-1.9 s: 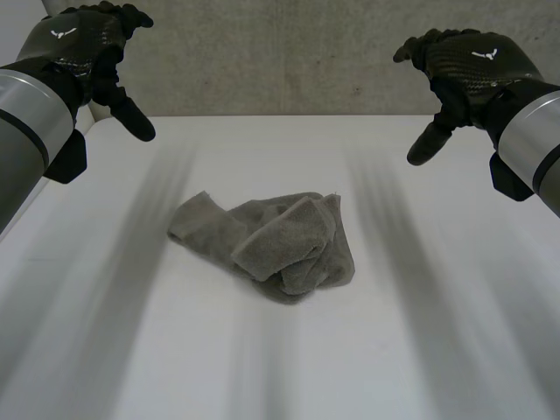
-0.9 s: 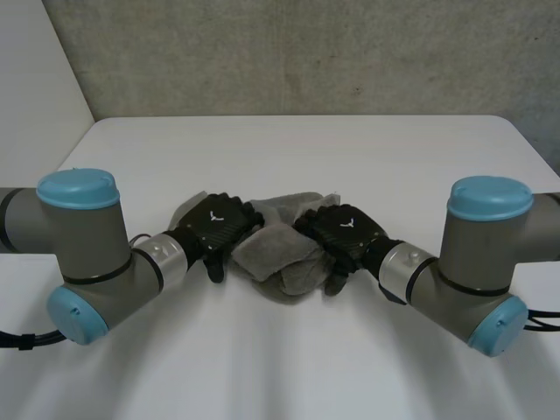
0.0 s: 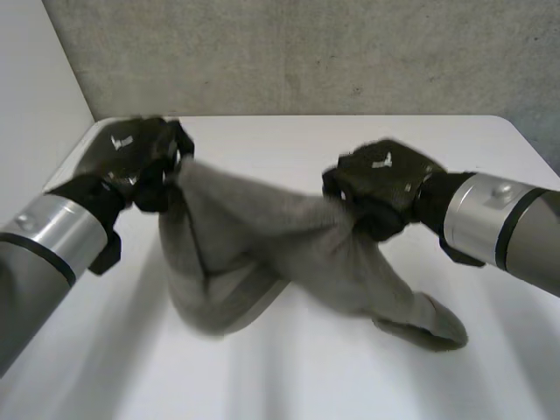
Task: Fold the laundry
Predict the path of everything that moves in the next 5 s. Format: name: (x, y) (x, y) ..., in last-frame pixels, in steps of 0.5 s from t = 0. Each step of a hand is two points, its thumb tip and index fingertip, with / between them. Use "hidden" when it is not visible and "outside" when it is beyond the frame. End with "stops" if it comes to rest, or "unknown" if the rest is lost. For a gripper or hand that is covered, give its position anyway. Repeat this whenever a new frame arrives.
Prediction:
gray towel: (287, 256) (249, 39) (255, 248) (269, 241) (249, 249) (244, 250) (251, 245) (257, 241) (260, 240) (263, 241) (267, 239)
left black-gloved robot hand: (178, 194)/(190, 152) outside (158, 288)/(168, 263) (138, 281)/(155, 216) (113, 275)/(127, 211) (107, 280)/(122, 219) (114, 292)/(133, 237) (121, 304)/(143, 254) (123, 313)/(147, 264) (109, 299)/(131, 258) (86, 272)/(103, 242)
right black-gloved robot hand: (358, 224)/(327, 192) (400, 22)/(378, 0) (339, 317)/(310, 297) (367, 264)/(315, 193) (379, 270)/(346, 224) (397, 262)/(373, 229) (421, 246)/(398, 218) (444, 230)/(424, 206) (453, 230)/(433, 208) (454, 238)/(434, 216) (456, 241)/(437, 221)

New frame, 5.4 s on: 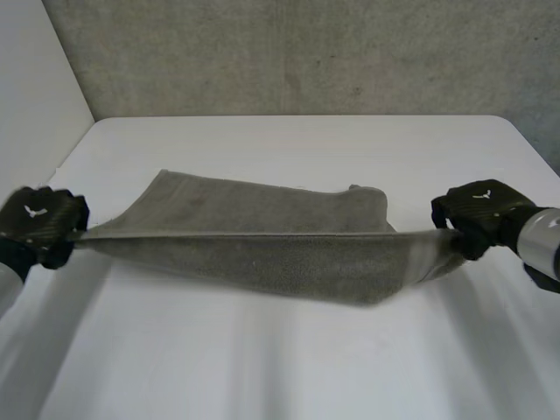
gray towel: (270, 238) (277, 219) (276, 141) (277, 184) (283, 232) (289, 252) (289, 242) (289, 232) (283, 237) stops
left black-gloved robot hand: (68, 249)/(81, 230) (37, 200)/(56, 167) (62, 88)/(79, 52) (92, 176)/(104, 154) (108, 231)/(120, 217) (115, 227)/(129, 213) (124, 221)/(137, 202) (134, 215)/(145, 192) (120, 225)/(136, 158) (119, 212)/(123, 135) (120, 211)/(123, 133)
right black-gloved robot hand: (458, 244)/(439, 226) (509, 180)/(490, 157) (511, 43)/(492, 28) (469, 164)/(447, 148) (462, 242)/(440, 227) (476, 241)/(459, 228) (461, 218)/(446, 200) (445, 196)/(432, 172) (453, 199)/(441, 136) (460, 266)/(433, 209) (473, 266)/(447, 212)

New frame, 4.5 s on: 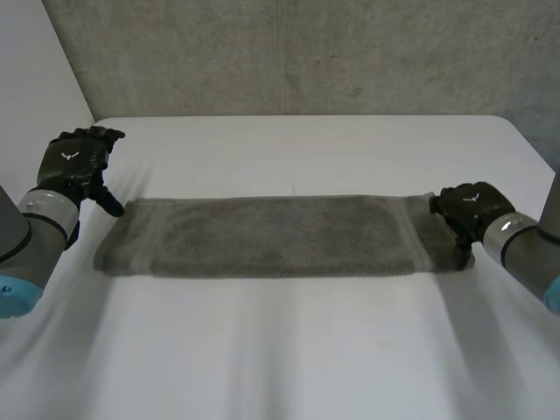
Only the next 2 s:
gray towel: (283, 237) (283, 237) (289, 237) (316, 238) (343, 239)
left black-gloved robot hand: (119, 212)/(123, 135) (120, 211)/(123, 133) (122, 207)/(125, 128) (129, 193)/(133, 108) (136, 178)/(141, 88)
right black-gloved robot hand: (460, 266)/(433, 209) (473, 266)/(447, 212) (489, 262)/(464, 212) (515, 244)/(494, 203) (541, 226)/(524, 195)

